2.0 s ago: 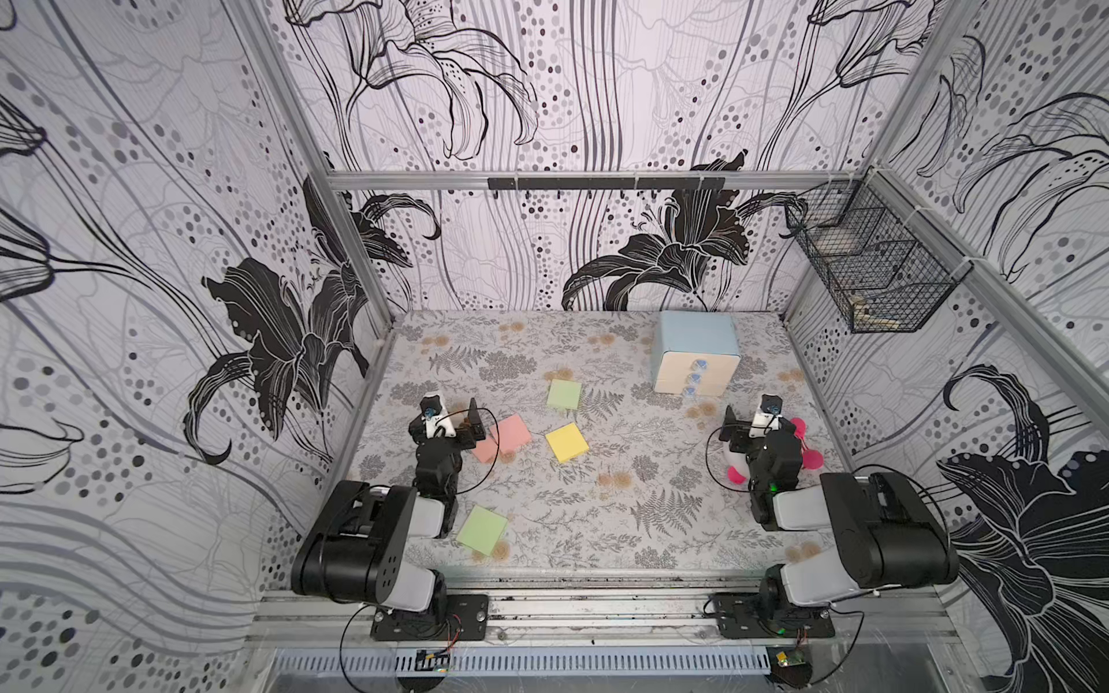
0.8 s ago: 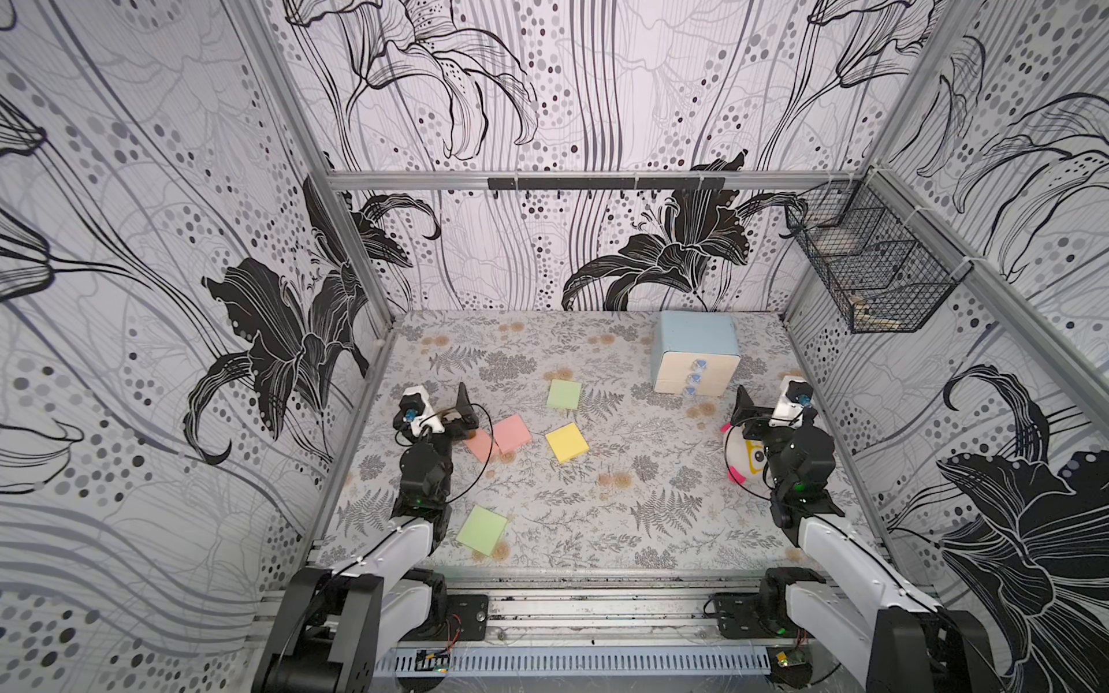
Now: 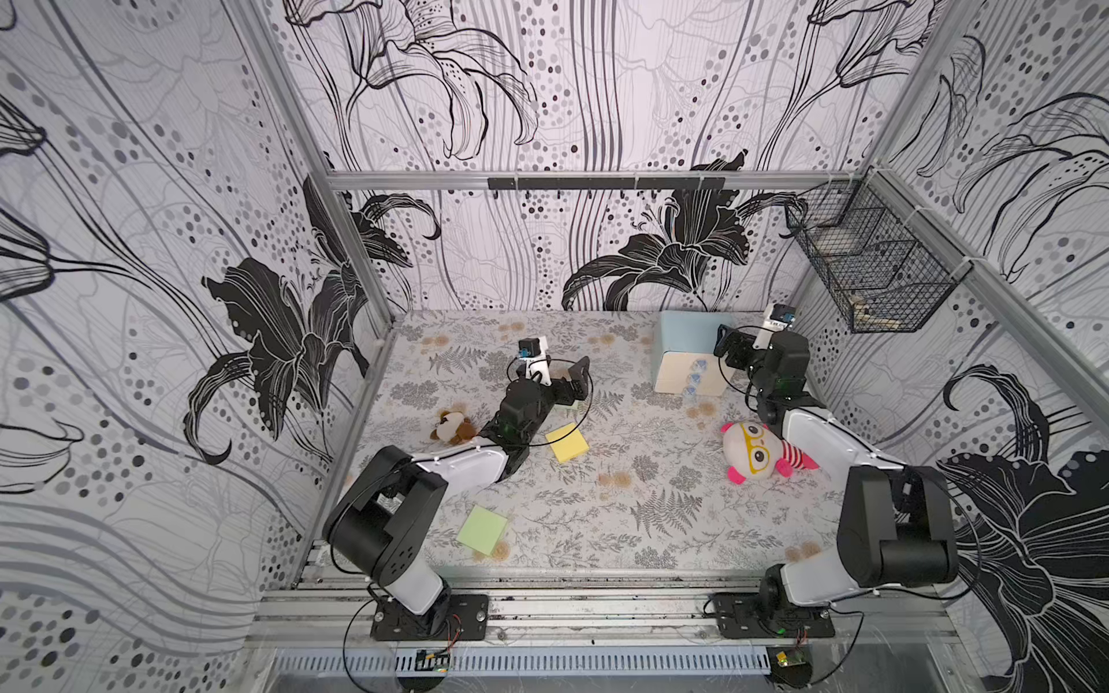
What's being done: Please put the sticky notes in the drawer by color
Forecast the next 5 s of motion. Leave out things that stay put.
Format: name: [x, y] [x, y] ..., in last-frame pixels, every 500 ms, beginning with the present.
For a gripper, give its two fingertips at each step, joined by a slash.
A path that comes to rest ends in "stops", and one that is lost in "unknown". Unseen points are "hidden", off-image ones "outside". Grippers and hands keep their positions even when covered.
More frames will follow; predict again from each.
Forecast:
blue mini drawer cabinet with cream drawers: [695, 352] [688, 352] [672, 353] [647, 354] [623, 356] stops
robot's left gripper: [550, 358]/[587, 360] [564, 356]/[600, 358] [563, 360]/[600, 361] [562, 368]/[597, 366] [558, 368]/[591, 360] [568, 343]/[596, 330] [574, 352]/[592, 344] stops
robot's right gripper: [721, 327]/[759, 338] [706, 328]/[736, 337] [687, 331]/[712, 335] [632, 336]/[657, 339] [624, 335]/[653, 335] [633, 365]/[658, 364] [618, 368]/[635, 370] [616, 368]/[627, 370] [618, 370]/[627, 372] [625, 391]/[635, 393] [628, 398]/[640, 400]

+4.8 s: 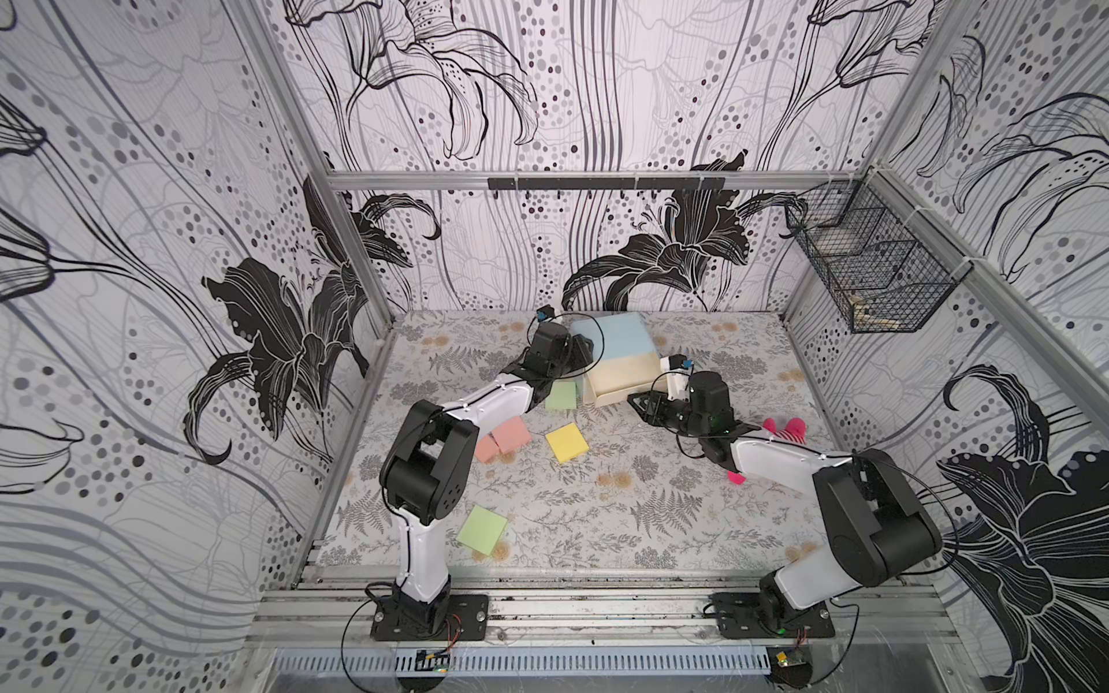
green sticky note pad: [482, 530] [482, 530] [482, 530] [482, 530] [483, 530] [500, 522] [511, 516] stops
robot's left gripper: [575, 350]/[591, 344] [574, 351]/[592, 344] [534, 341]/[571, 329] [466, 481]/[506, 456] [447, 554]/[479, 515] [478, 532]/[504, 493] [479, 513]/[514, 483] [483, 505]/[528, 498] [496, 506]/[539, 504] stops
robot's right gripper: [629, 398]/[639, 400] [637, 392]/[663, 393] [635, 392]/[666, 384] [610, 395]/[639, 378] stops

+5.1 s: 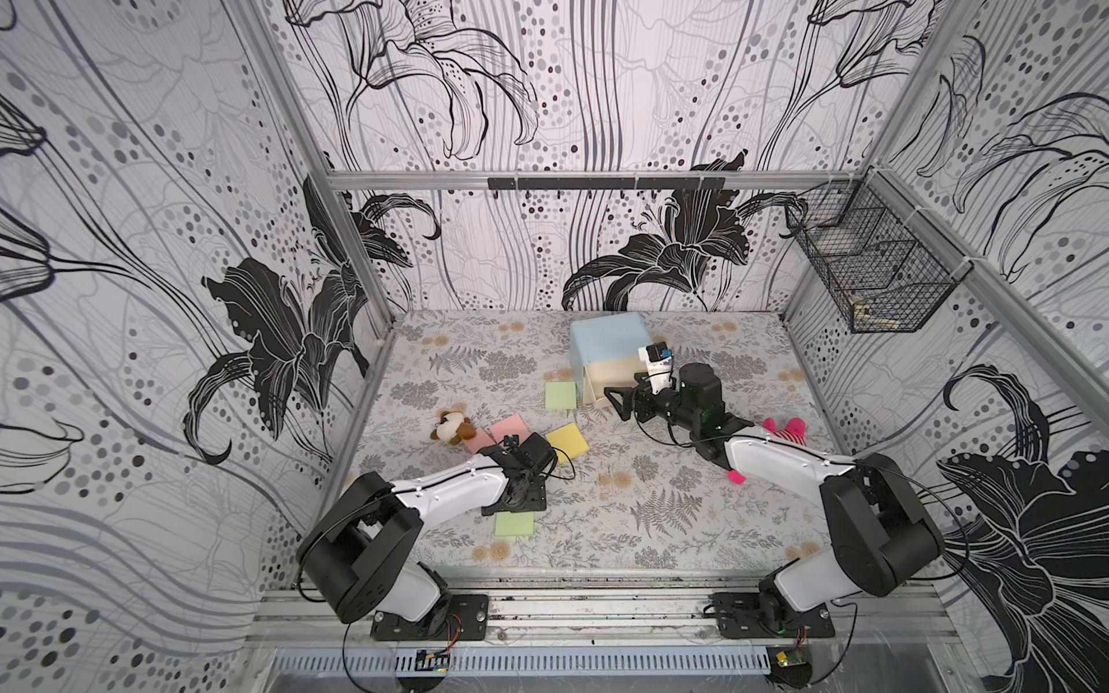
green sticky note pad: [515, 516] [513, 515] [522, 475] [535, 457] [540, 451] [541, 450] [550, 420] [594, 384] [608, 378] stops
robot's left gripper: [498, 505]/[535, 503] [496, 503]/[533, 501] [504, 465]/[541, 459] [519, 444]/[554, 436] [526, 441]/[560, 432] [524, 437]/[558, 428] [494, 393]/[537, 382] [519, 380]/[561, 392] [543, 379]/[579, 406] stops
robot's right gripper: [606, 391]/[635, 377] [607, 396]/[635, 383] [592, 454]/[615, 443] [557, 471]/[576, 459] [546, 464]/[560, 456] [550, 460]/[553, 459] [557, 446]/[560, 445] [601, 395]/[604, 396] [620, 384]/[623, 387] [610, 376]/[615, 381] [610, 372]/[623, 384]

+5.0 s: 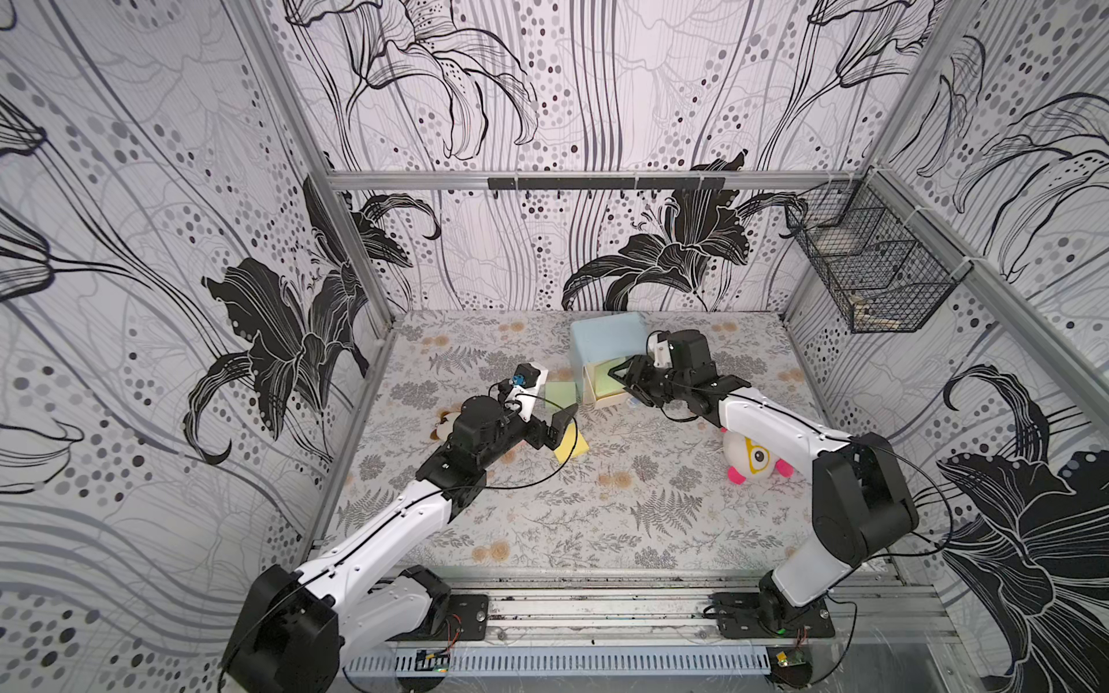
green sticky note pad: [560, 395] [560, 395] [560, 395] [560, 395] [560, 395] [560, 395] [560, 396] [559, 402] [554, 409] stops
robot's left gripper: [544, 384]/[580, 410] [540, 383]/[578, 404] [524, 388]/[562, 383] [547, 384]/[576, 376] [558, 384]/[587, 377] [566, 366]/[584, 363] [559, 379]/[580, 379] [539, 384]/[573, 386] [532, 396]/[568, 396] [522, 406]/[560, 402] [523, 406]/[559, 402]
robot's right gripper: [610, 372]/[623, 384] [625, 362]/[652, 379] [647, 359]/[680, 371] [650, 371]/[684, 382] [650, 375]/[683, 385] [648, 378]/[682, 388] [647, 380]/[680, 390] stops

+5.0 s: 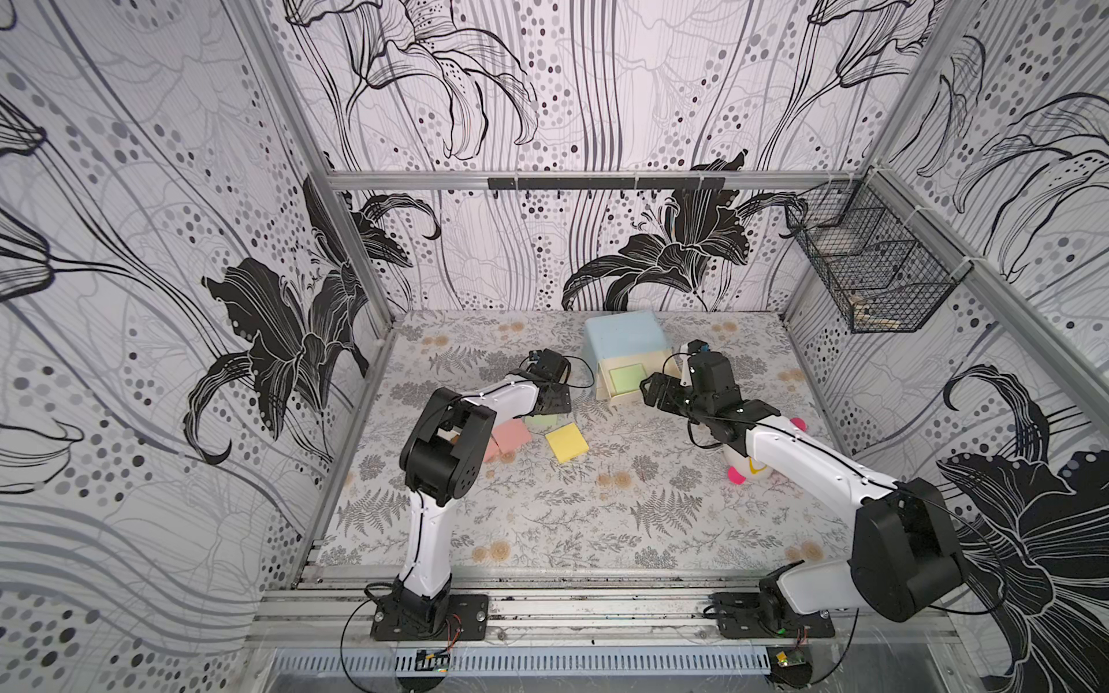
green sticky note pad: [548, 414] [546, 414] [546, 414] [546, 414] [541, 402] [541, 390] [546, 376] [544, 375] [543, 375] [546, 376] [604, 358]
robot's left gripper: [523, 406]/[559, 402] [524, 406]/[559, 405] [527, 405]/[559, 405] [527, 405]/[558, 404] [524, 394]/[555, 390] [530, 383]/[560, 374] [538, 368]/[565, 357] [538, 369]/[564, 357] [536, 368]/[563, 356] [525, 363]/[558, 349] [510, 353]/[545, 352]
robot's right gripper: [642, 385]/[674, 394] [641, 385]/[673, 395] [640, 386]/[673, 396] [639, 387]/[671, 396] [629, 384]/[659, 391] [576, 397]/[602, 396] [558, 387]/[576, 388] [550, 377]/[563, 378] [554, 378]/[558, 378] [555, 379]/[560, 379] [598, 362]/[602, 363]

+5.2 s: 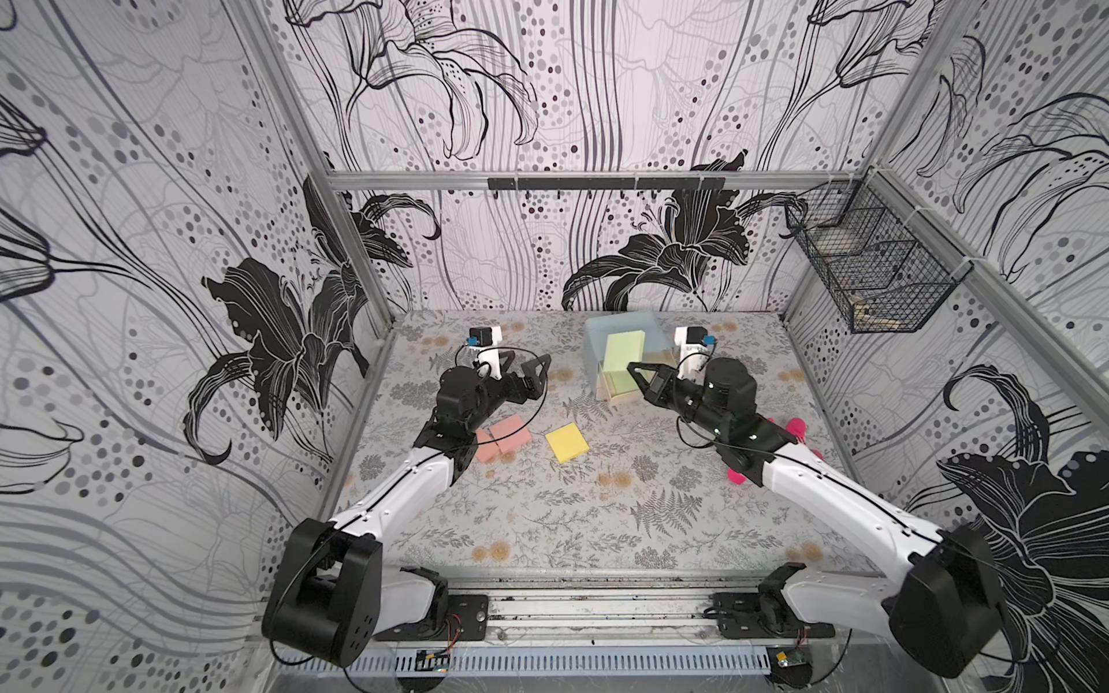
green sticky note pad: [624, 352] [653, 371] [645, 371] [638, 371] [640, 371] [641, 371] [641, 371] [640, 367] [638, 359] hidden hidden
robot's left gripper: [517, 353]/[552, 359] [560, 354]/[596, 383] [569, 362]/[603, 395] [579, 371]/[609, 404] [572, 364]/[607, 386] [582, 348]/[612, 339] [586, 355]/[608, 346] stops
robot's right gripper: [628, 366]/[632, 368] [658, 381]/[661, 384] [651, 374]/[653, 378] [641, 364]/[648, 375] [652, 350]/[677, 375] [666, 401]/[685, 406] [655, 412]/[661, 413] [649, 404]/[652, 405] [643, 381]/[646, 381] [636, 363]/[639, 364] [634, 379]/[647, 383]

